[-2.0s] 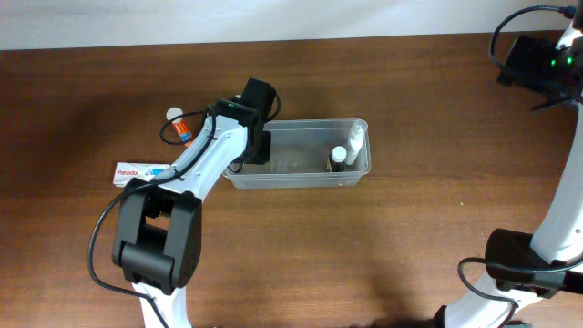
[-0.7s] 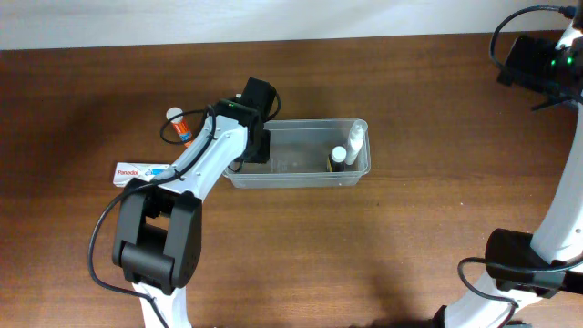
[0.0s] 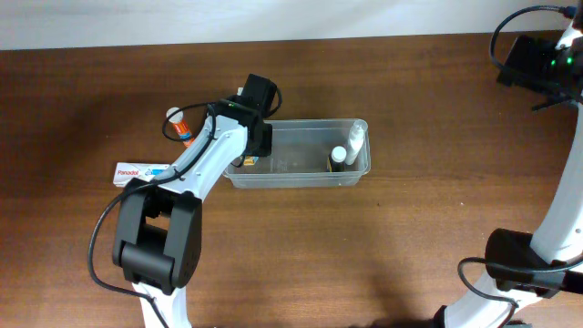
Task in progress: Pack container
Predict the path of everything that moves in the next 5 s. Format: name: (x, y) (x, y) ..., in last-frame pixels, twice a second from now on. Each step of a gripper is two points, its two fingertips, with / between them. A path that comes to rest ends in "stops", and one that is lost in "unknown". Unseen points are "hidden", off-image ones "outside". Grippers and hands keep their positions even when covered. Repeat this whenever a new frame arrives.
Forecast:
orange tube with white cap: (180, 128) (180, 128) (180, 128) (180, 128) (180, 128) (180, 128) (180, 128) (180, 131) (182, 110) (234, 105) (266, 118)
left gripper: (237, 151)/(261, 151) (235, 129)/(260, 129) (201, 111)/(226, 111) (179, 113)/(205, 111) (162, 119)/(189, 116) (165, 125)/(190, 121) (169, 125)/(187, 120) (169, 126)/(183, 121) (168, 103)/(183, 98) (221, 98)/(238, 95) (255, 112)/(271, 112)

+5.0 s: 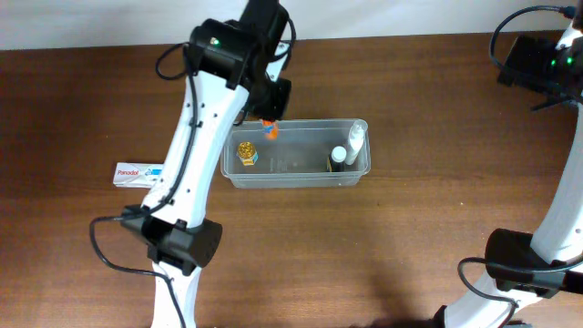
orange tube with white cap: (266, 118) (267, 138) (268, 135) (268, 133) (263, 133) (258, 133) (254, 133) stops
left gripper: (255, 112)/(271, 112) (259, 129)/(274, 129) (260, 130)/(275, 130) (261, 131)/(275, 132) (257, 132)/(271, 132) (251, 131)/(266, 131) (247, 130)/(261, 130) (247, 130)/(261, 130) (240, 130)/(261, 130) (232, 123)/(255, 124) (223, 116)/(247, 117)

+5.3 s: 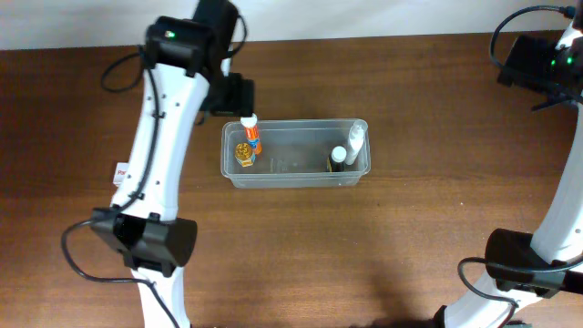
white Panadol box: (142, 175) (142, 175) (142, 175) (142, 175) (142, 175) (143, 168) (143, 167) (149, 154) (155, 133) (211, 117) (243, 124)
left gripper: (218, 111)/(242, 112) (177, 113)/(202, 113) (157, 135)/(180, 128) (141, 162)/(162, 148) (126, 190)/(144, 167) (132, 185)/(147, 162) (135, 175)/(144, 158) (138, 157)/(148, 143) (142, 135)/(153, 122) (201, 124)/(215, 116) (233, 126)/(248, 120)

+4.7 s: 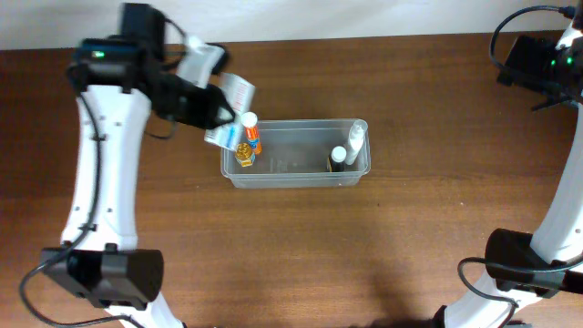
white Panadol box: (230, 112) (249, 129) (269, 147) (278, 156) (279, 157) (279, 158) (279, 158) (279, 158) (283, 159) (288, 161) (294, 162)
left gripper: (220, 120)/(235, 114) (239, 128)/(255, 122) (258, 137)/(274, 131) (268, 145)/(284, 140) (269, 155)/(286, 150) (270, 159)/(287, 153) (271, 160)/(289, 153) (271, 162)/(290, 154) (274, 163)/(293, 154) (278, 163)/(297, 153) (282, 163)/(301, 152)

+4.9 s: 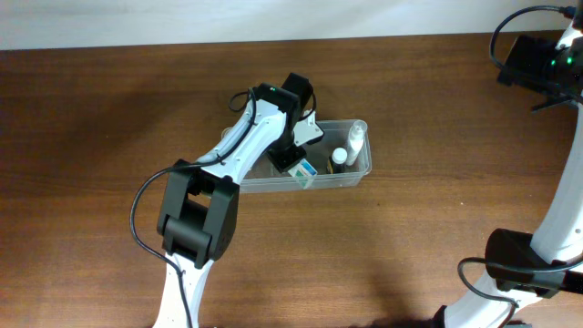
left gripper: (281, 164)/(301, 153) (287, 158)/(307, 147) (292, 154)/(312, 142) (292, 156)/(312, 144) (290, 160)/(310, 149) (288, 165)/(307, 154) (290, 158)/(309, 147) (289, 152)/(312, 145) (288, 149)/(312, 148) (284, 150)/(308, 150) (287, 155)/(310, 151)

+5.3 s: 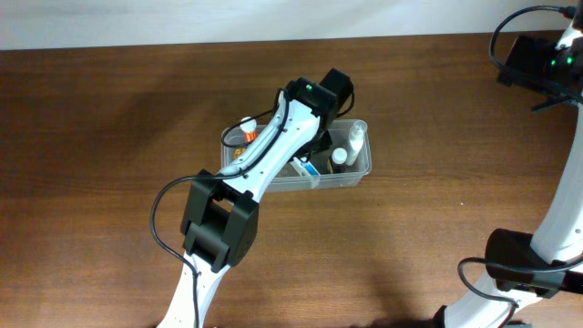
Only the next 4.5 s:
white Panadol box: (299, 162) (299, 162) (299, 162) (300, 162) (299, 160) (302, 156) (303, 150) (299, 148) (296, 153) (293, 155)
left gripper: (289, 159)/(311, 152) (288, 162)/(309, 154) (289, 165)/(309, 156) (292, 163)/(307, 155) (292, 161)/(306, 152) (294, 155)/(308, 146) (294, 147)/(309, 139) (292, 142)/(307, 140) (294, 144)/(307, 150) (295, 145)/(305, 156)

